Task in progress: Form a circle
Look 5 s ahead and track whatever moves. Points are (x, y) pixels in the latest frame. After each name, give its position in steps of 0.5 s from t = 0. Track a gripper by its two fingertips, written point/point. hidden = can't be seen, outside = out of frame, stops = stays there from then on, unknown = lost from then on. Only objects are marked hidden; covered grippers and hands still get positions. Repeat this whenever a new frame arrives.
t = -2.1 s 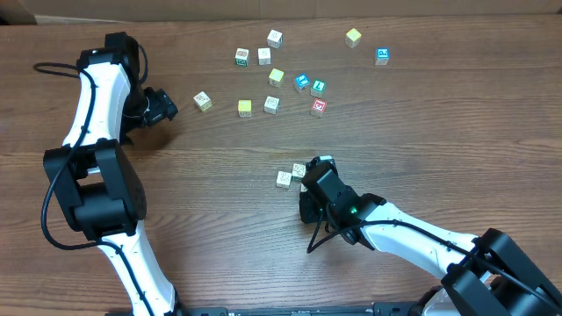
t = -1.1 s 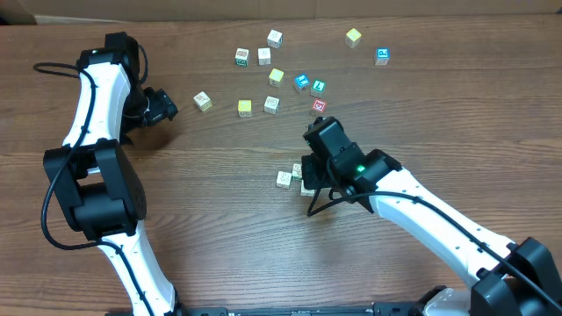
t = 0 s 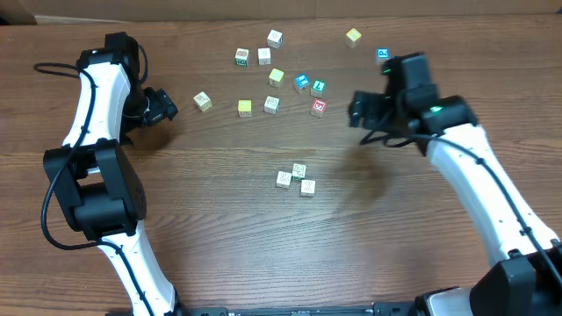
robot's right gripper: (355, 109)/(395, 116) (397, 97)/(437, 118) (375, 98)/(413, 112) (336, 153)/(364, 158) (320, 176)/(356, 179) (308, 189)/(340, 189) (301, 194)/(328, 193) (302, 193)/(318, 192) (304, 189)/(321, 189) (300, 190)/(316, 189) (307, 194)/(318, 193)

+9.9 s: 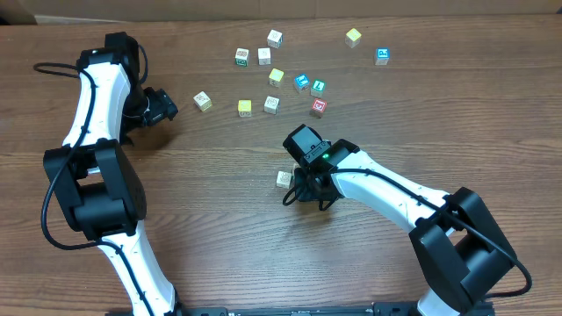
robot's right gripper: (306, 193)/(320, 193) (302, 173)/(316, 172) (312, 182)/(332, 180) (298, 183)/(319, 178) (306, 191)/(319, 187) stops

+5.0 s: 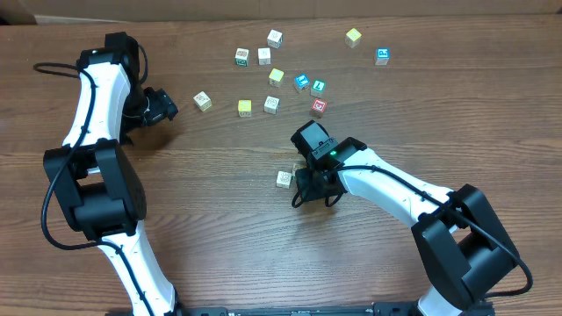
robot's right gripper: (305, 193)/(320, 190) (307, 194)/(318, 191) (309, 197)/(319, 196) (308, 196)/(319, 195) (307, 194)/(317, 194) (311, 191)/(321, 191) (310, 192)/(320, 192) (309, 192)/(319, 193) (307, 192)/(320, 193) (301, 178)/(318, 179) (337, 170)/(338, 170)

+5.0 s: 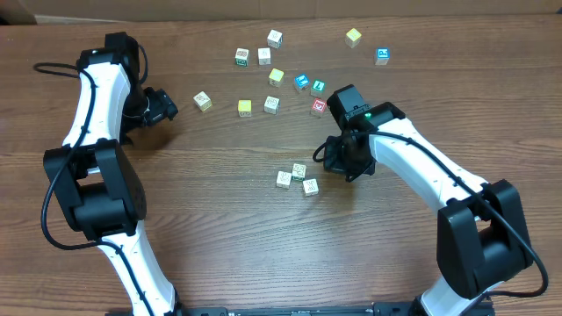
robot's left gripper: (133, 142)/(168, 121) (133, 142)/(168, 121) (133, 142)/(168, 121) (133, 142)/(168, 121) (133, 142)/(168, 121) (133, 142)/(168, 121) (161, 123)/(169, 118) (230, 119)/(231, 119) (284, 159)/(284, 159) (312, 210)/(312, 210) (312, 220)/(313, 220)
robot's right gripper: (337, 170)/(338, 170) (331, 186)/(331, 186) (328, 192)/(328, 192) (321, 192)/(321, 192) (321, 192)/(321, 192) (355, 169)/(355, 169) (400, 138)/(427, 162) (412, 137)/(440, 165) stops

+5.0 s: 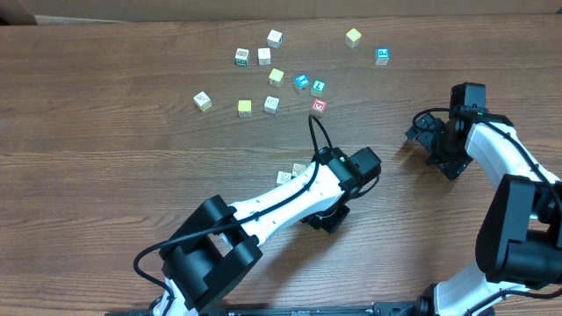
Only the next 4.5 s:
robot's left gripper: (312, 220)/(313, 220) (309, 210)/(309, 210) (300, 211)/(300, 211) (298, 209)/(298, 209) (294, 204)/(294, 204) (303, 198)/(303, 198) (305, 198)/(305, 198) (304, 197)/(304, 197) (319, 168)/(319, 168) (290, 114)/(298, 117)

